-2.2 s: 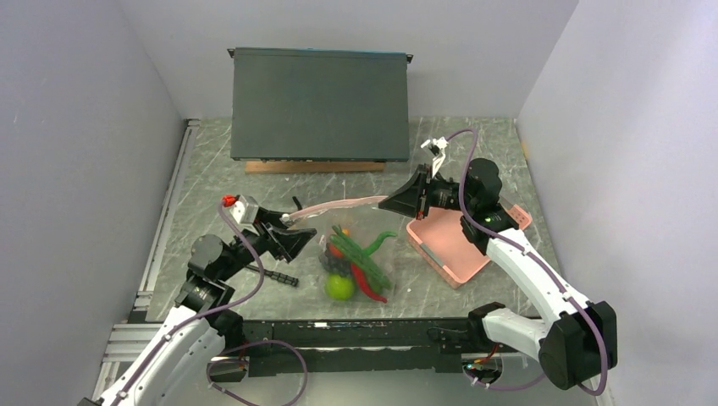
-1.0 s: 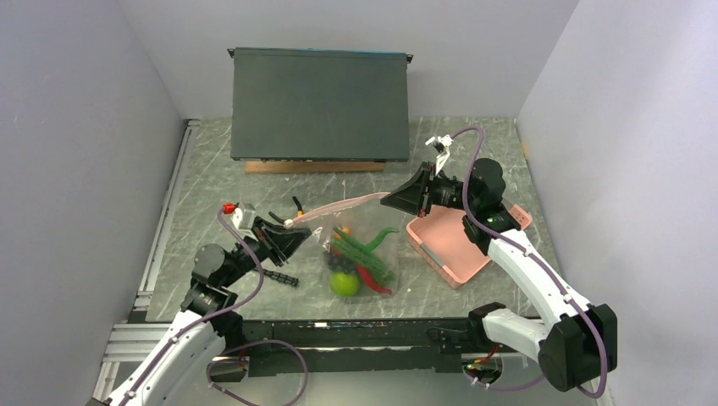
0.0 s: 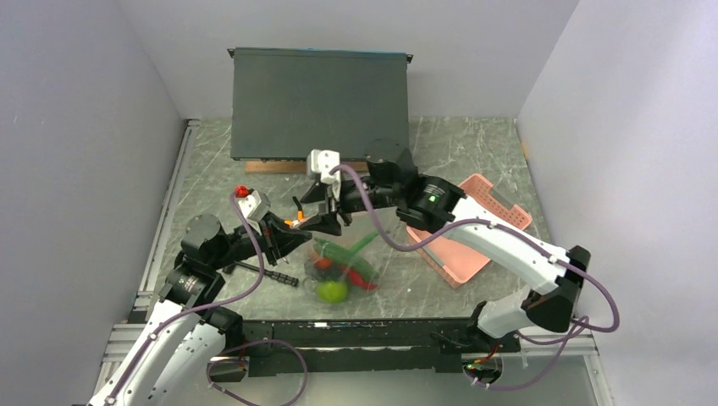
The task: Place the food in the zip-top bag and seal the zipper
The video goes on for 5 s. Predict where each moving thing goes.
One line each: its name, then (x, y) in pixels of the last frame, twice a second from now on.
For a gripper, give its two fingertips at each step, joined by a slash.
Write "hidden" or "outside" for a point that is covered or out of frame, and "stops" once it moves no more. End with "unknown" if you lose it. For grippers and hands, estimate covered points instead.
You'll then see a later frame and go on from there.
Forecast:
clear zip-top bag with pink zipper: (341, 258) (341, 258) (341, 258) (330, 255) (326, 253) (326, 250) stops
green lime: (332, 290) (331, 290) (331, 291) (319, 288) (311, 288) (311, 288) (311, 289) (311, 291) (310, 290) (314, 286) (318, 284)
red chili pepper: (358, 279) (357, 279) (357, 279) (346, 278) (338, 280) (337, 279) (337, 279) (336, 279) (333, 280) (337, 280) (340, 280)
green cucumber: (346, 259) (345, 259) (344, 259) (334, 258) (325, 258) (323, 256) (322, 256) (322, 257) (321, 258) (329, 259) (334, 260)
green chili pepper: (362, 243) (364, 243) (366, 242) (357, 244) (349, 246) (347, 242) (346, 241) (345, 242) (346, 244) (351, 244) (354, 243)
orange-red pepper: (322, 259) (322, 260) (322, 261) (310, 258) (301, 257) (299, 257) (298, 258) (298, 259) (296, 255) (299, 248) (303, 246)
dark grape bunch: (325, 271) (325, 272) (325, 273) (315, 271) (308, 270) (307, 270) (306, 271) (306, 272) (304, 271) (308, 268) (312, 266)
robot's left gripper: (311, 235)/(311, 235) (310, 237)/(310, 237) (308, 236)/(308, 236) (296, 228)/(296, 228) (286, 224)/(286, 224) (283, 223)/(283, 223) (282, 225)/(282, 225) (282, 226)/(282, 226) (268, 213)/(286, 226) (335, 175)/(350, 205) (368, 190)/(372, 212)
robot's right gripper: (300, 226)/(301, 203) (294, 234)/(292, 219) (291, 230)/(291, 229) (327, 215)/(326, 214) (379, 216)/(379, 214) (384, 210)/(393, 197) (375, 207)/(376, 203) (375, 212)/(377, 205) (375, 213)/(375, 212) (374, 210)/(374, 209) (372, 215)/(372, 215)

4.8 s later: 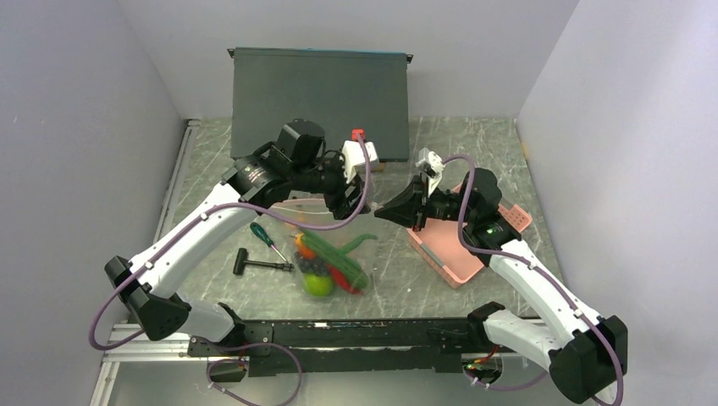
clear zip-top bag with pink zipper: (325, 244) (324, 246) (324, 246) (324, 246) (327, 248) (333, 252) (346, 253) (349, 253) (350, 244) (351, 237) (351, 237)
green lime: (319, 284) (316, 285) (316, 284) (316, 284) (316, 284) (318, 286) (329, 292) (334, 293) (334, 287) stops
red chili pepper: (341, 279) (339, 280) (339, 279) (339, 279) (338, 280) (340, 282) (353, 286) (358, 287) (356, 279) (355, 273) (355, 273)
green cucumber: (334, 259) (333, 261) (333, 260) (333, 260) (334, 260) (336, 261) (346, 265) (349, 264) (354, 258) stops
green chili pepper: (355, 243) (353, 243) (353, 242) (353, 242) (354, 244) (358, 247) (369, 247) (372, 246) (372, 242) stops
orange-red pepper: (304, 246) (302, 245) (302, 244) (302, 244) (302, 244) (305, 247) (318, 256) (321, 255) (325, 245) (328, 238) (328, 238)
dark grape bunch: (313, 266) (310, 266) (310, 265) (310, 265) (310, 265) (313, 267) (325, 274) (329, 274) (329, 266) stops
robot's left gripper: (363, 186)/(370, 210) (371, 201)/(372, 216) (373, 207)/(374, 216) (372, 208)/(373, 216) (372, 212)/(372, 213) (365, 215)/(365, 215) (312, 217)/(312, 217) (291, 223)/(291, 223) (256, 179)/(285, 201) (215, 185)/(253, 204) (180, 177)/(222, 194)
robot's right gripper: (374, 213)/(375, 212) (370, 217)/(370, 217) (371, 218)/(371, 218) (371, 218)/(371, 218) (371, 217)/(371, 217) (378, 218)/(378, 218) (391, 209)/(391, 209) (396, 208)/(396, 208) (391, 203)/(392, 203) (397, 188)/(416, 188) (426, 168)/(459, 168)

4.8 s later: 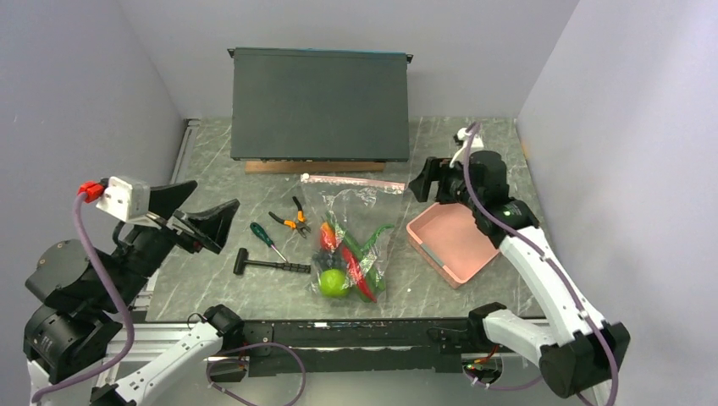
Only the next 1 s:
robot's left gripper: (197, 181)/(237, 198) (119, 177)/(165, 194) (109, 180)/(156, 194)
robot's right gripper: (411, 184)/(438, 183) (472, 144)/(511, 150) (491, 147)/(531, 153)

